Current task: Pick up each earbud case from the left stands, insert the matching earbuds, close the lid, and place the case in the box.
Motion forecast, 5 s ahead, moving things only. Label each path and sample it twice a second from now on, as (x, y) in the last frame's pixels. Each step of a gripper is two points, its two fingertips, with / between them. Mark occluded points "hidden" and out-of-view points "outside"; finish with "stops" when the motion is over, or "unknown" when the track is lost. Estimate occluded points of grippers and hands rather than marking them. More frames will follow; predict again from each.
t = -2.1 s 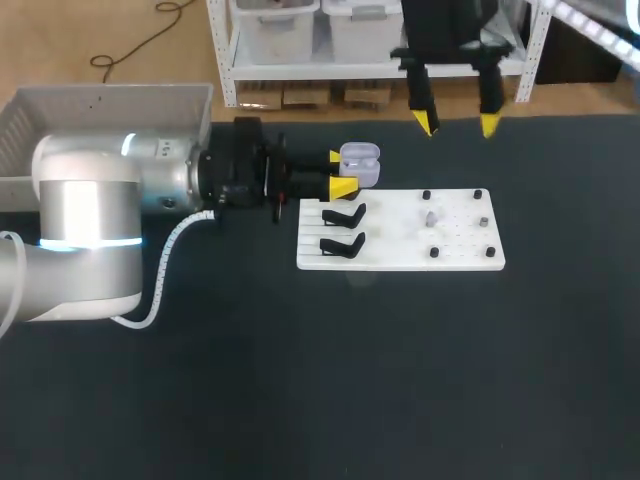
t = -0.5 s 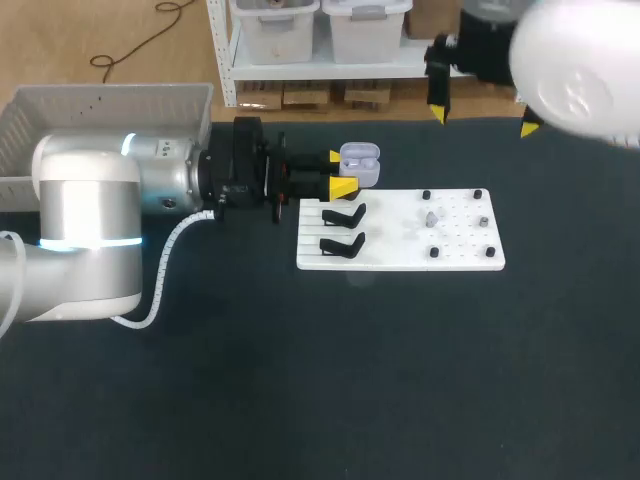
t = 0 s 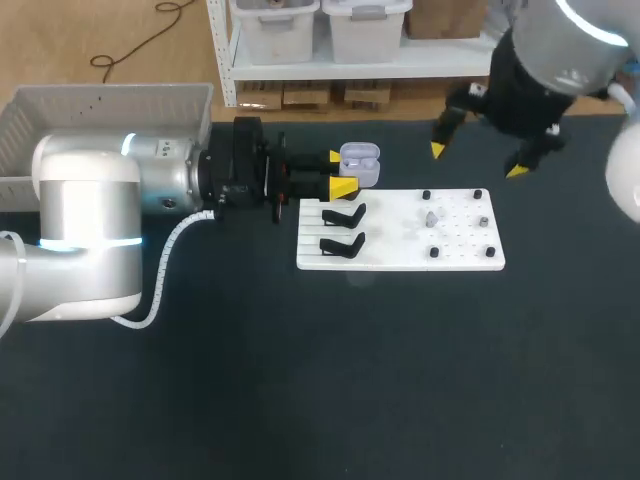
robot's right gripper: (441, 154)/(506, 171) (439, 179)/(497, 202) (447, 191)/(488, 207) (434, 207)/(465, 220) (422, 217)/(449, 229) (426, 214)/(451, 227) (426, 213)/(446, 224) (425, 215)/(443, 224) (425, 218)/(443, 227) (427, 217)/(443, 226) (427, 220)/(437, 225)

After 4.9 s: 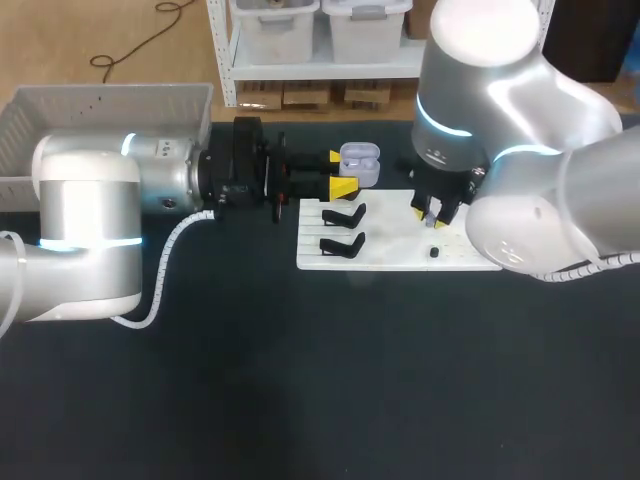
lavender earbud: (431, 218) (432, 215) (449, 190) (467, 140) (455, 91) (426, 92) (398, 93) (381, 107) (368, 124) (360, 137) (356, 147)
robot's right gripper: (426, 219)/(438, 225) (429, 216)/(439, 221) (444, 196)/(453, 202) (473, 145)/(484, 149) (440, 83)/(453, 84) (385, 95)/(397, 92) (384, 96)/(396, 93) (370, 117)/(380, 112) (360, 136)/(372, 131) (356, 150)/(370, 149) (354, 148)/(367, 147)

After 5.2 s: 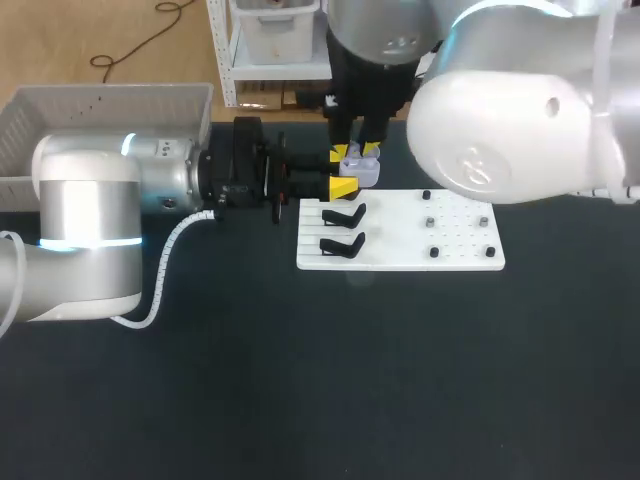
robot's right gripper: (347, 151)/(361, 151) (349, 153)/(362, 153) (345, 156)/(358, 156) (344, 156)/(356, 156) (351, 155)/(364, 155) (348, 153)/(360, 153) (350, 157)/(362, 157) (346, 160)/(358, 160) (338, 158)/(357, 157) (314, 137)/(378, 131) (353, 108)/(423, 112)

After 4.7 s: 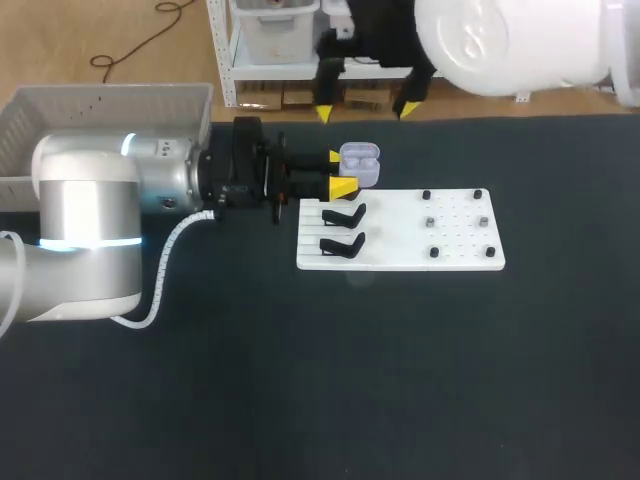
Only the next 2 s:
robot's left gripper: (356, 167)/(356, 180) (356, 167)/(356, 180) (356, 167)/(356, 180) (356, 167)/(356, 180) (351, 156)/(352, 168)
robot's right gripper: (328, 119)/(396, 115) (360, 112)/(429, 116) (368, 140)/(434, 141) (367, 148)/(434, 150) (376, 91)/(448, 90)

